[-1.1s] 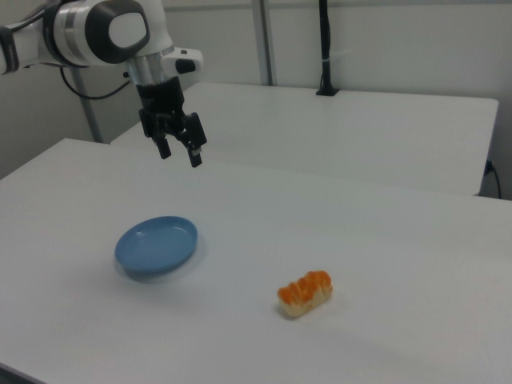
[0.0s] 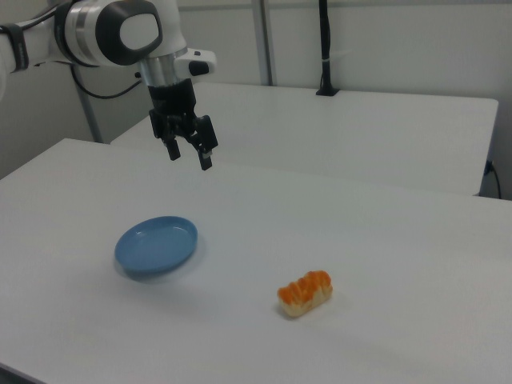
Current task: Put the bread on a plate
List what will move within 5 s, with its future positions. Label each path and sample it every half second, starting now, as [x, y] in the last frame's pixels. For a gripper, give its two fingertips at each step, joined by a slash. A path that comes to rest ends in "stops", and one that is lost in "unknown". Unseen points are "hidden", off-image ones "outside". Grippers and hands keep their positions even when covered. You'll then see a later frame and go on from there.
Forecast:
orange-topped bread roll: [305, 294] [305, 294] [305, 294] [305, 294] [303, 287] [300, 266] [280, 247] [229, 233] [178, 218] [151, 217] [152, 230]
gripper: [206, 169]/[177, 160] [236, 186]/[209, 173] [287, 226]/[261, 209] [317, 287]/[292, 269] [316, 307]/[293, 289] [311, 294]/[302, 286] [283, 235]/[273, 228] [210, 190]/[200, 184] [159, 198]/[148, 192] [157, 231]/[147, 227] [159, 242]/[143, 235]

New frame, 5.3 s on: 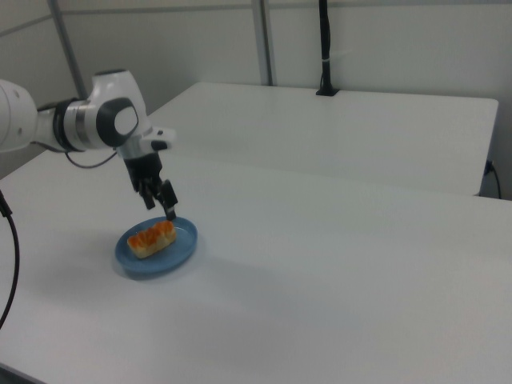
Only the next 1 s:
gripper: [170, 221]/[151, 211] [190, 180]/[164, 171] [205, 176]/[175, 167]

